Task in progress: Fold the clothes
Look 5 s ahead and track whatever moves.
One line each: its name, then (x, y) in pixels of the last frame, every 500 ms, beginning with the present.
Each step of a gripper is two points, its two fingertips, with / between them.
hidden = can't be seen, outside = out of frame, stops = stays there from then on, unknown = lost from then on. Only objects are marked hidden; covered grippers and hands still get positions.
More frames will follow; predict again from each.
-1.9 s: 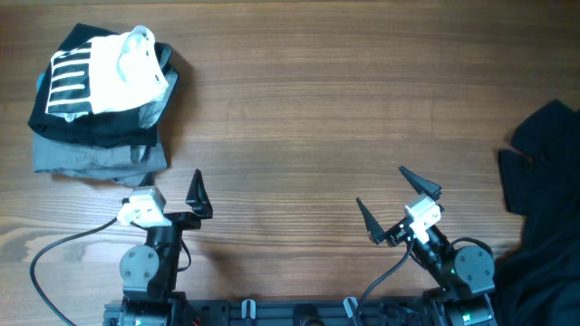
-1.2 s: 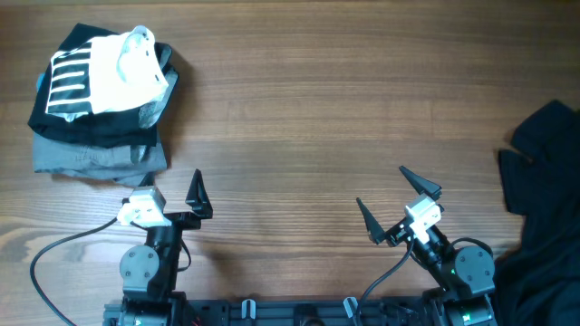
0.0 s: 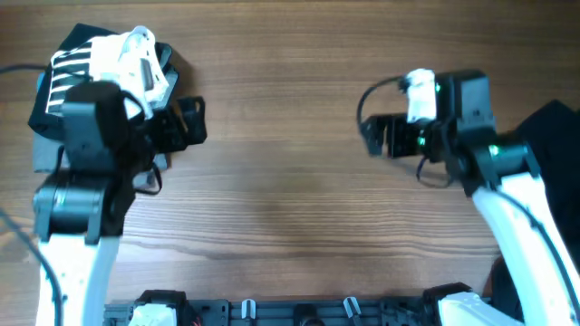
black t-shirt: (551, 222) (551, 222) (530, 202) (443, 179) (391, 169) (380, 166) (327, 150) (305, 142) (346, 138) stops
robot's left gripper: (152, 109)/(203, 102) (176, 124)/(222, 118) (177, 128)/(222, 121) (118, 109)/(175, 97) (227, 89)/(249, 93) (296, 117)/(296, 117) (189, 103)/(189, 103) (204, 75)/(232, 72) (205, 93)/(240, 91) (223, 115)/(225, 115) (206, 152)/(210, 150)
robot's right gripper: (364, 127)/(407, 125) (488, 131)/(511, 156) (481, 133)/(481, 134) (241, 186)/(257, 175) (345, 105)/(382, 106) (394, 135)/(432, 145) (412, 129)/(451, 153) (426, 123)/(453, 140) (507, 76)/(517, 84) (516, 35)/(537, 55) (473, 92)/(497, 112)

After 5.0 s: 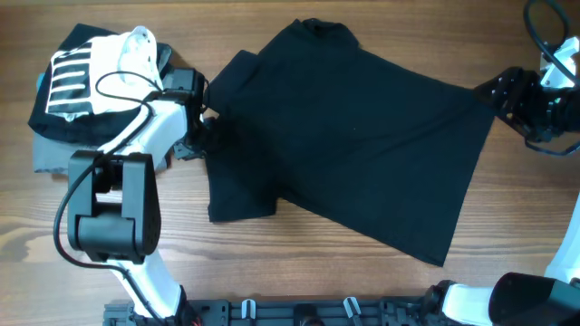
black t-shirt: (348, 138) (346, 137) (345, 137) (344, 136) (343, 135) (341, 136) (334, 134) (320, 131) (346, 131) stops
robot's left gripper: (206, 152)/(210, 150) (206, 156)/(206, 156) (201, 173)/(225, 165) (201, 187)/(223, 181) (200, 168)/(219, 162) (252, 94)/(252, 94) (199, 97)/(199, 97) (213, 86)/(229, 85) (199, 104)/(223, 101) (204, 188)/(227, 181) (229, 195)/(229, 195)
robot's right gripper: (473, 92)/(497, 112) (463, 113)/(492, 136) (444, 136)/(467, 158) (422, 205)/(444, 230) (435, 156)/(453, 178) (438, 149)/(458, 162) (444, 141)/(466, 155) (410, 139)/(410, 139) (474, 124)/(478, 128) (457, 128)/(475, 147) (409, 205)/(429, 227)

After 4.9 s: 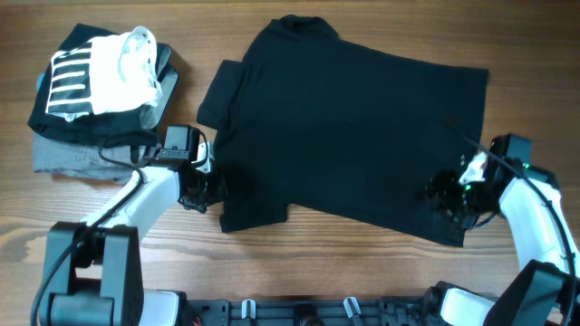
black t-shirt: (346, 131) (346, 131) (346, 131) (342, 130) (339, 130) (338, 129) (338, 129) (345, 122) (350, 118) (352, 121) (358, 125)
robot's left gripper: (227, 195)/(230, 194) (227, 193)/(227, 193) (226, 197)/(226, 197) (214, 192)/(214, 192) (197, 181)/(205, 178) (212, 220)/(236, 211) (223, 229)/(223, 229) (202, 151)/(202, 151) (238, 102)/(238, 102) (219, 106)/(251, 105) (207, 148)/(235, 146)
robot's right gripper: (415, 196)/(433, 215) (407, 226)/(425, 252) (432, 231)/(438, 246) (447, 217)/(447, 218) (444, 210)/(444, 211) (444, 207)/(444, 207) (445, 204)/(445, 205) (448, 209)/(448, 210) (448, 182)/(449, 183) (440, 176)/(454, 200) (432, 202)/(441, 216)

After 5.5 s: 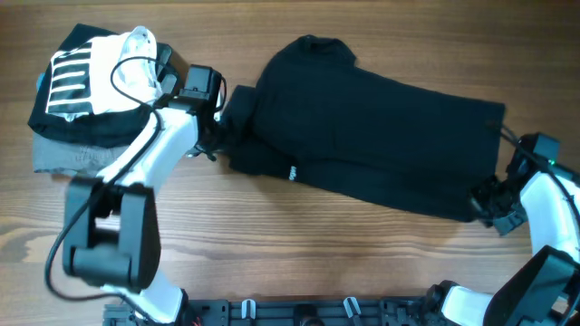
robot's left gripper: (208, 146)/(237, 142) (248, 126)/(264, 127) (269, 124)/(269, 124) (278, 114)/(284, 114) (304, 154)/(304, 154) (303, 81)/(311, 82) (305, 138)/(320, 144) (317, 137)/(317, 137) (321, 112)/(341, 122) (309, 132)/(309, 132) (301, 100)/(312, 104)
robot's right gripper: (478, 214)/(480, 217) (455, 179)/(478, 205) (443, 159)/(467, 178) (443, 158)/(467, 177) (444, 158)/(469, 178) stops

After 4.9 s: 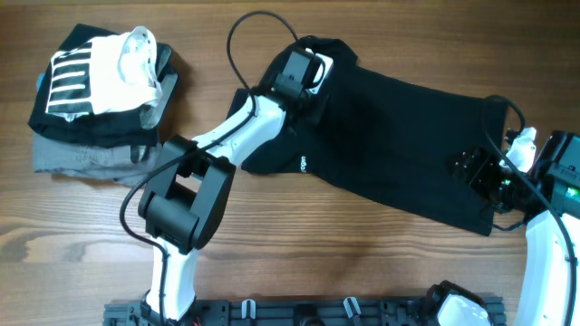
black t-shirt: (368, 130) (368, 130) (362, 136) (326, 145) stops
robot's left gripper: (315, 97)/(318, 99) (227, 151)/(254, 149) (224, 162)/(225, 162) (186, 178)/(198, 171) (212, 65)/(241, 62) (229, 53)/(256, 51) (249, 63)/(276, 63) (249, 66)/(275, 66) (260, 60)/(286, 62) (262, 61)/(285, 63) (261, 55)/(279, 56)
robot's right gripper: (445, 158)/(472, 180) (447, 163)/(475, 185) (454, 167)/(485, 198) (453, 141)/(478, 166) (449, 80)/(482, 96) (445, 99)/(467, 110) (440, 103)/(475, 117) (449, 110)/(463, 114) (459, 99)/(462, 100) stops

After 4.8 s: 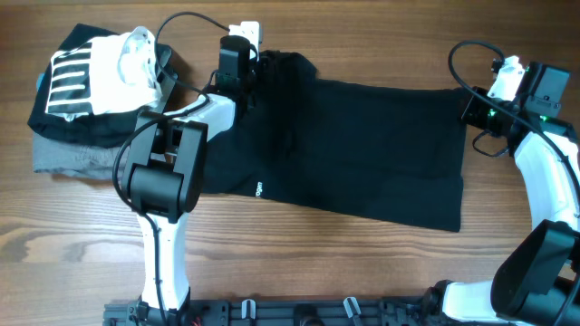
black t-shirt: (325, 143) (325, 143) (323, 148) (322, 149) (321, 149) (320, 149) (320, 150) (319, 155) (315, 167) stops
robot's left gripper: (259, 51)/(280, 53) (268, 59)/(272, 60) (253, 40)/(253, 40) (220, 61)/(241, 61) (246, 78)/(256, 78) (249, 64)/(249, 64) (248, 61)/(248, 61) (231, 65)/(231, 65) (209, 128)/(209, 128) (189, 128)/(204, 130) (194, 132)/(218, 131)
robot's right gripper: (458, 100)/(462, 101) (457, 101)/(461, 103) (460, 101)/(464, 103) (459, 114)/(465, 117) (460, 109)/(467, 113) (458, 89)/(486, 102) (450, 99)/(462, 105) (471, 100)/(472, 100) (462, 159)/(462, 160) (454, 170)/(479, 185) (445, 151)/(473, 170)

